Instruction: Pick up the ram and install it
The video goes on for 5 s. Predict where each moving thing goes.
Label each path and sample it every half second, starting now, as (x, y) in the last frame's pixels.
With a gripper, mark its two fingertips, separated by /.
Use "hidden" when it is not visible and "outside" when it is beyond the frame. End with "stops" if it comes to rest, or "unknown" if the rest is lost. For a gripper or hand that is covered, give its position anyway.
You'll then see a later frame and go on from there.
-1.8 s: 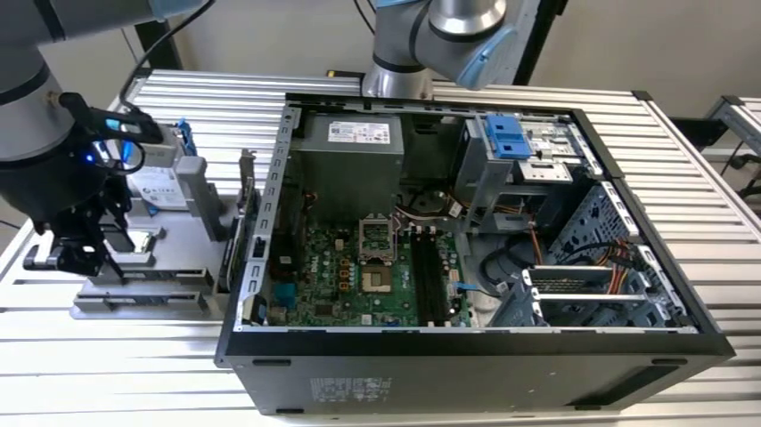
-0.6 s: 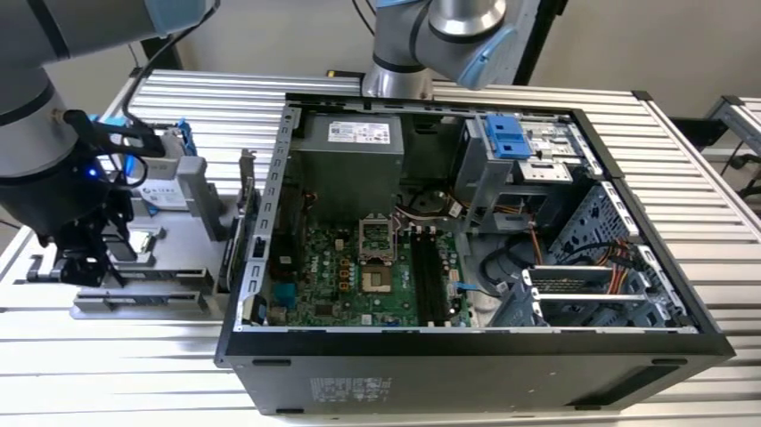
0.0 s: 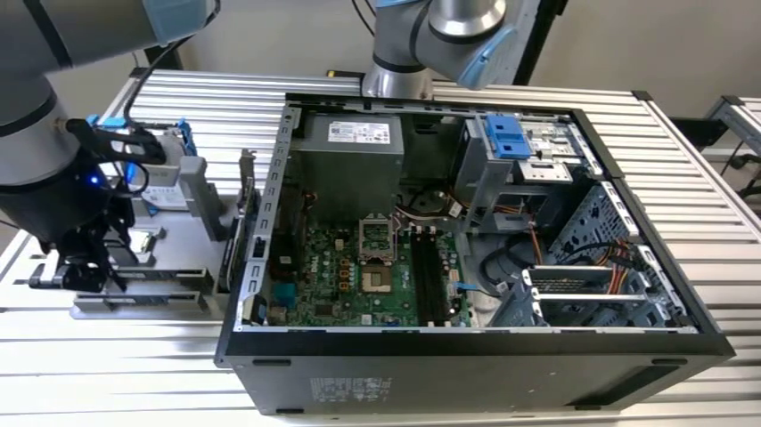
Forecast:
gripper: (134, 245)/(105, 311) (136, 248)/(107, 315) (138, 252)/(110, 318) (140, 255)/(112, 320) (142, 258)/(115, 323) (144, 258)/(118, 322) (147, 260)/(120, 323) (149, 262)/(121, 326) (151, 265)/(123, 329) stops

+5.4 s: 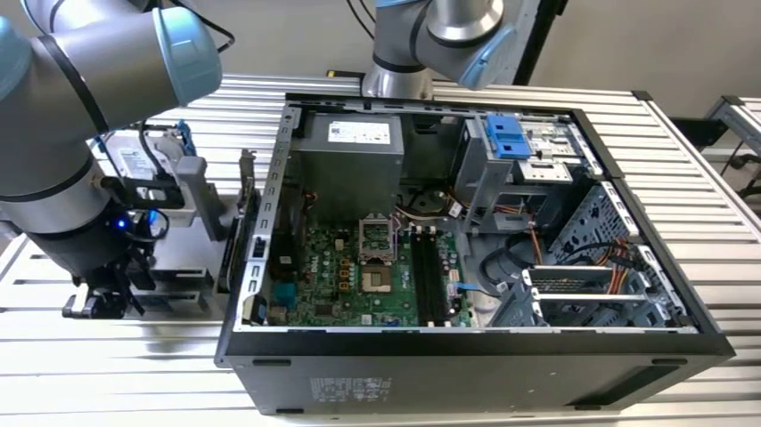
gripper: (151, 270)/(124, 334) (151, 270)/(124, 334) (151, 270)/(125, 333) (151, 270)/(125, 333) (151, 270)/(125, 333) (151, 270)/(125, 333) (151, 270)/(125, 333) (151, 270)/(125, 333) (142, 305)/(142, 305) stops

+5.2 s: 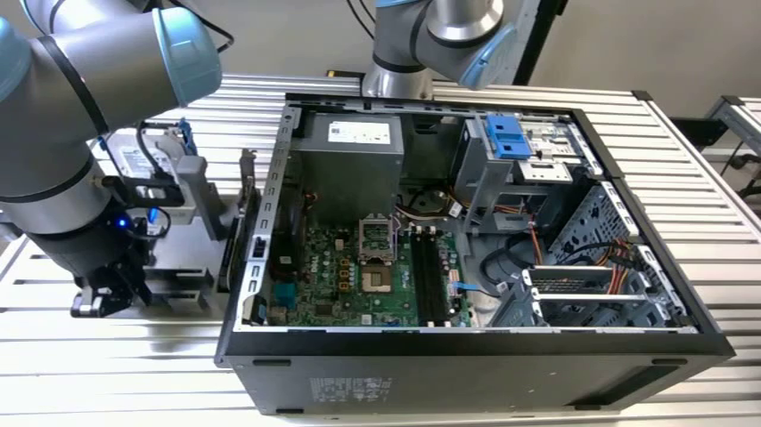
RAM stick: (139, 302) (137, 299) (135, 297) (134, 294) (131, 290) (128, 287) (125, 283) (122, 279) (119, 276) (117, 273) (114, 269)
gripper: (142, 305)/(142, 305) (142, 305)/(142, 305) (140, 302)/(140, 302) (138, 299)/(138, 299) (135, 296)/(135, 296) (133, 292)/(133, 292) (130, 289)/(130, 289) (127, 285)/(127, 285) (125, 282)/(125, 282) (122, 278)/(122, 278) (119, 274)/(119, 274)

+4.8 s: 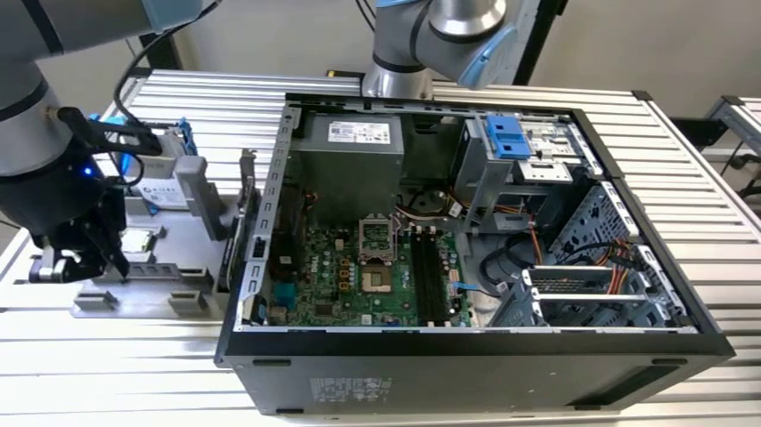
RAM stick: (115, 270) (112, 266) (108, 261) (105, 256) (102, 252) (100, 249) (97, 246) (95, 241) (91, 236) (88, 232) (86, 229)
gripper: (120, 276)/(120, 276) (117, 271)/(117, 271) (113, 267)/(113, 267) (110, 263)/(110, 263) (107, 259)/(107, 259) (104, 255)/(104, 255) (101, 252)/(101, 252) (98, 248)/(98, 248) (95, 243)/(95, 243) (92, 239)/(92, 239) (89, 236)/(89, 236)

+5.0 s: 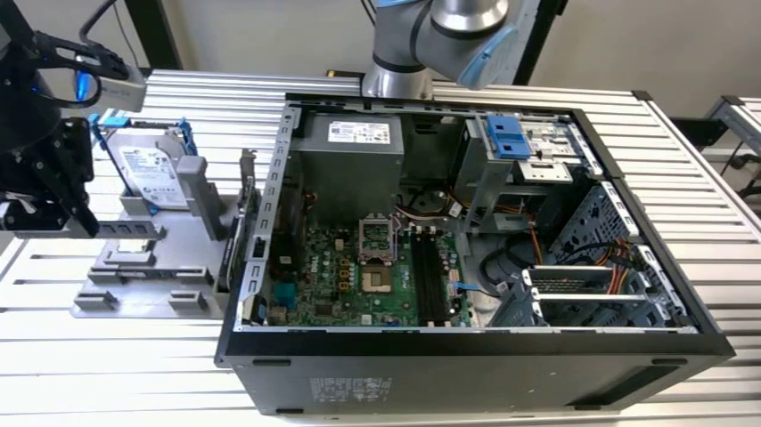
RAM stick: (86, 229) (82, 224) (78, 218) (73, 211) (68, 204) (60, 195) (54, 189) (53, 188) (61, 187) (80, 187) (95, 187)
gripper: (89, 236)/(89, 236) (85, 231)/(85, 231) (81, 225)/(81, 225) (77, 219)/(77, 219) (71, 210)/(71, 210) (65, 202)/(65, 202) (62, 196)/(62, 196) (62, 196)/(62, 196) (72, 196)/(72, 196) (87, 196)/(87, 196) (103, 196)/(103, 196)

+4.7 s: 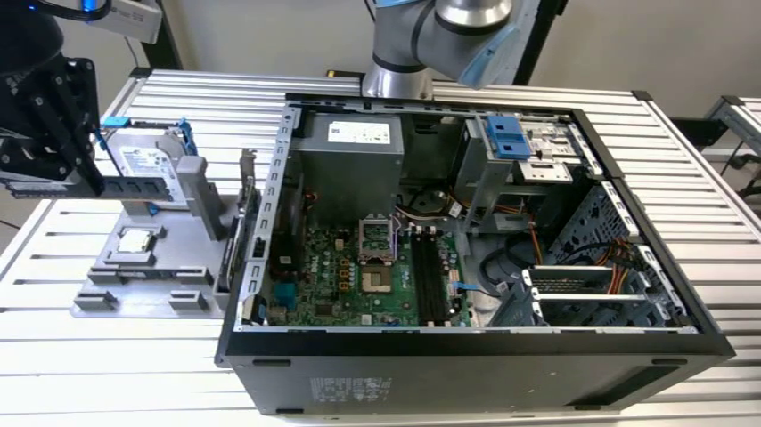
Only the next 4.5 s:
RAM stick: (88, 187) (99, 187) (112, 187) (127, 188) (145, 188) (162, 189) (179, 189) (196, 189) (220, 190) (251, 190)
gripper: (94, 196)/(94, 196) (109, 196)/(109, 196) (121, 196)/(121, 196) (137, 197)/(137, 197) (154, 197)/(154, 197) (172, 197)/(172, 197) (188, 197)/(188, 197) (205, 197)/(205, 197) (242, 197)/(242, 197) (260, 197)/(260, 197)

